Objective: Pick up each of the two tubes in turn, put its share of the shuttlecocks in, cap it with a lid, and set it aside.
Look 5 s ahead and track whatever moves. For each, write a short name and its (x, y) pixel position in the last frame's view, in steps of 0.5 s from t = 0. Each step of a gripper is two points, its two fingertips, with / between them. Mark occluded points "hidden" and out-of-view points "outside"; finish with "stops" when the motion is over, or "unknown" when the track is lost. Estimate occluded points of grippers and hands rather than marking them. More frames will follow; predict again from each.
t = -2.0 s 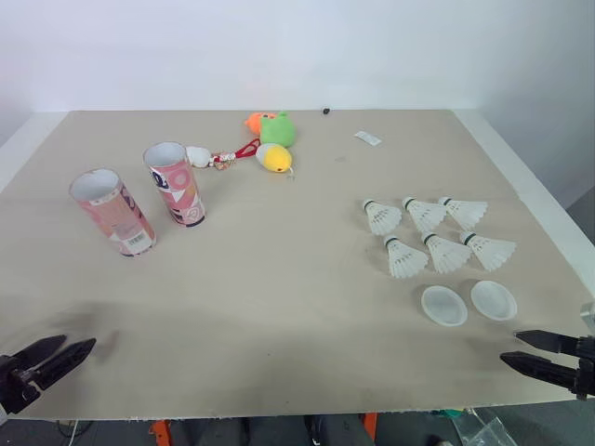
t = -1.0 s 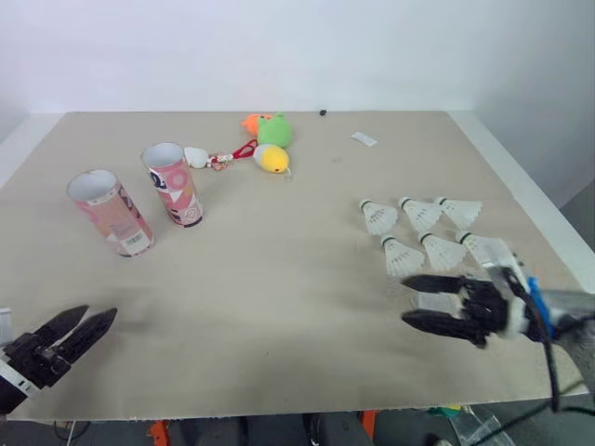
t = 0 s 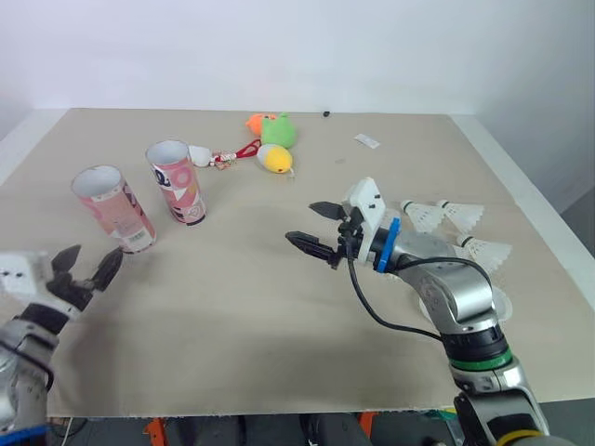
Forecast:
pink patterned tube: (114, 213) (115, 210) (115, 207) (125, 227) (193, 267) (216, 269) (218, 279) (209, 281) stops
white feather shuttlecock: hidden (403, 257) (403, 257) (403, 257) (403, 257) (403, 257) (403, 257) (403, 257) (397, 257) (353, 244) (276, 250)
left gripper: (81, 245)/(122, 247) (102, 222)/(147, 229) (108, 211)/(152, 219) (121, 231)/(150, 248) (178, 274)/(184, 300) (201, 278)/(211, 302) (204, 289)/(213, 315) (193, 288)/(201, 314) stops
right gripper: (309, 205)/(285, 235) (323, 198)/(295, 228) (329, 195)/(300, 225) (339, 212)/(317, 250) (376, 275)/(354, 309) (415, 277)/(374, 290) (412, 273)/(373, 279) (398, 265)/(362, 269) (399, 262)/(379, 263) (359, 257)/(347, 257) (286, 260)/(280, 266)

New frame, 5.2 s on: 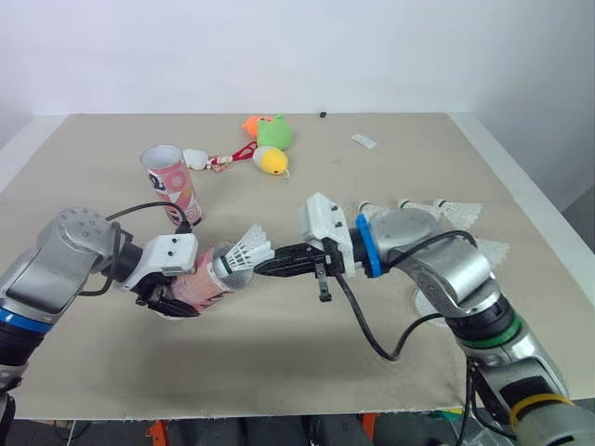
pink patterned tube: (209, 281) (211, 281) (212, 282) (211, 282) (211, 281) (210, 281) (210, 281) (210, 281) (211, 281) (220, 279) (229, 278)
white feather shuttlecock: (381, 216) (381, 216) (380, 217) (378, 217) (341, 227) (295, 239) (249, 251) (239, 253) (229, 264) (238, 266) (246, 265)
left gripper: (192, 288)/(200, 314) (195, 289)/(204, 315) (196, 290)/(205, 316) (195, 290)/(205, 316) (195, 290)/(204, 316) (195, 289)/(204, 315) (194, 289)/(204, 315) (194, 289)/(204, 315) (195, 289)/(205, 315) (205, 288)/(216, 314) (215, 287)/(225, 313)
right gripper: (258, 261)/(253, 269) (284, 248)/(287, 284) (322, 235)/(316, 269) (367, 223)/(341, 235) (343, 229)/(320, 236) (300, 240)/(288, 246) (258, 250)/(256, 256) (244, 261)/(242, 283) (247, 243)/(257, 284) (342, 249)/(341, 288) (434, 269)/(413, 296)

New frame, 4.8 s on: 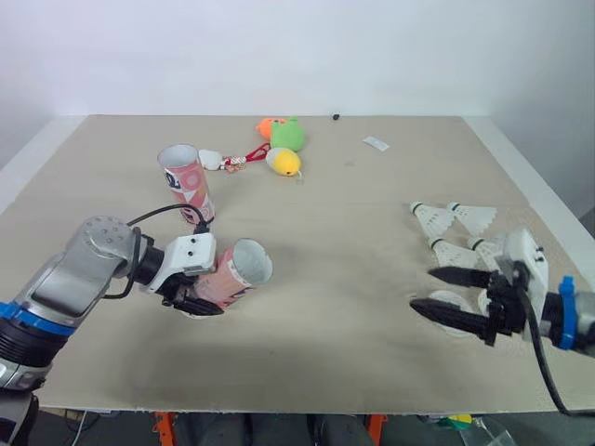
white feather shuttlecock: (446, 253) (446, 253) (441, 250) (413, 245) (331, 242) (273, 251) (246, 264) (246, 262) hidden hidden (245, 258)
white feather shuttlecock: (424, 215) (424, 215) (424, 216) (425, 217) hidden hidden hidden (404, 216) stops
right gripper: (428, 271)/(409, 303) (443, 264)/(419, 286) (446, 259)/(425, 270) (418, 256)/(411, 260) (342, 252)/(338, 258) (290, 257)/(287, 266) (261, 257)/(273, 289) (263, 239)/(265, 254) (243, 252)/(245, 260) (235, 256)/(237, 263) (250, 236)/(252, 243)

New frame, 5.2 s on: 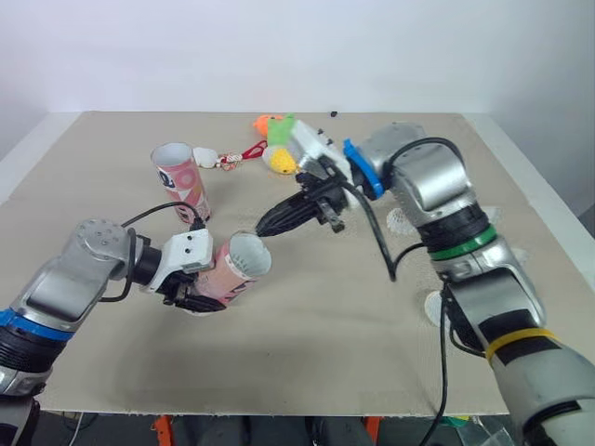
pink patterned tube: (231, 272) (272, 256) (289, 263) (290, 267) (291, 270) stops
white feather shuttlecock: (245, 258) (278, 239) (291, 246) (292, 251) (293, 256) (293, 255) (292, 253) hidden hidden (289, 256) hidden
white plastic lid: (450, 310) (450, 310) (450, 310) (450, 309) (450, 308) (401, 282) (333, 242) (299, 246) (287, 242) (297, 234) (291, 243)
left gripper: (217, 282)/(227, 308) (273, 269)/(284, 294) (297, 271)/(307, 296) (298, 274)/(307, 300) (299, 277)/(308, 303) (299, 276)/(308, 302) (297, 275)/(307, 301) stops
right gripper: (256, 229)/(258, 235) (351, 222)/(351, 229) (417, 244)/(419, 271) (430, 266)/(430, 283) (442, 287)/(442, 295) (393, 259)/(393, 265) (320, 215)/(321, 222) (278, 227)/(282, 233) (268, 223)/(272, 230) (275, 219)/(280, 225) (266, 229)/(271, 236)

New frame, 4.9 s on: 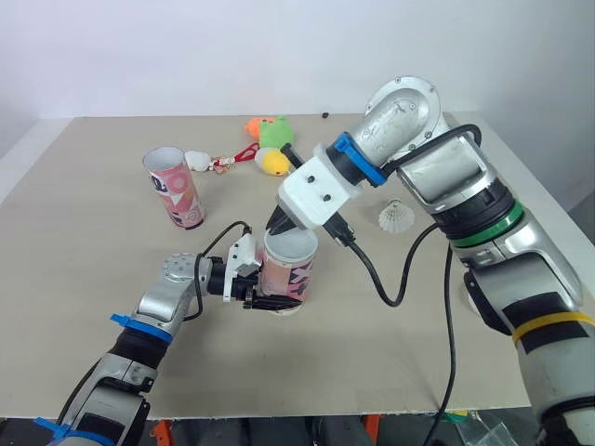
pink patterned tube: (287, 271) (287, 274) (286, 275) (284, 275) (283, 276) (281, 277) (279, 279) (276, 279) (274, 278) stops
white plastic lid: (291, 242) (293, 246) (291, 249) (289, 252) (287, 253) (284, 253) (281, 256) (277, 257) (274, 255) (277, 254) (270, 256)
left gripper: (294, 277)/(303, 303) (293, 280)/(301, 306) (291, 282)/(300, 308) (290, 284)/(298, 310) (288, 285)/(296, 311) (286, 285)/(294, 311) (287, 282)/(293, 320) (263, 283)/(267, 327) (228, 279)/(232, 322) (219, 254)/(227, 301) (209, 255)/(218, 305)
right gripper: (266, 229)/(271, 235) (269, 231)/(273, 238) (265, 211)/(276, 232) (260, 191)/(279, 226) (268, 220)/(280, 242) (275, 249)/(282, 259) (316, 229)/(323, 242) (341, 235)/(350, 265) (332, 272)/(342, 319) (292, 281)/(297, 325) (270, 282)/(269, 320)

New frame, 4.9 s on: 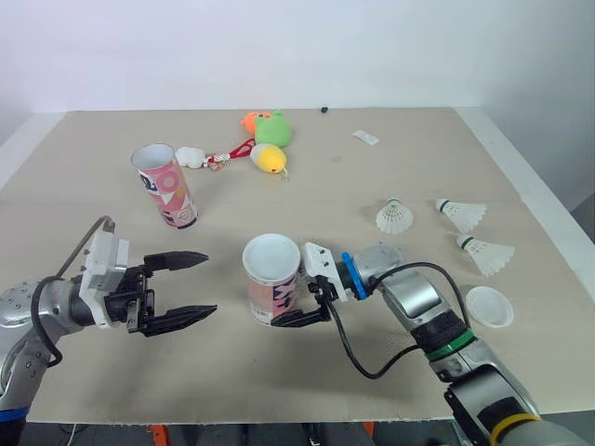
pink patterned tube: (272, 279) (268, 270) (339, 191) (492, 194) (578, 200) (564, 212) (563, 219) (561, 219) (548, 211) (563, 225) (563, 225)
white plastic lid: (271, 257) (266, 248) (351, 160) hidden hidden (593, 181) (593, 186) (593, 186) (579, 182) (593, 191) (593, 191)
left gripper: (209, 257)/(218, 307) (207, 247)/(218, 296) (275, 198)/(293, 243) (308, 189)/(328, 228) (334, 188)/(354, 226) (349, 199)/(366, 242) (345, 201)/(361, 245) (343, 201)/(358, 244) (251, 233)/(274, 261) (144, 237)/(184, 242) (157, 213)/(193, 223)
right gripper: (271, 282)/(271, 322) (263, 280)/(261, 309) (324, 208)/(311, 230) (474, 208)/(455, 222) (559, 209)/(535, 219) (547, 213)/(520, 223) (554, 223)/(518, 234) (567, 239)/(522, 250) (480, 236)/(459, 259) (354, 205)/(332, 230) (351, 205)/(325, 230)

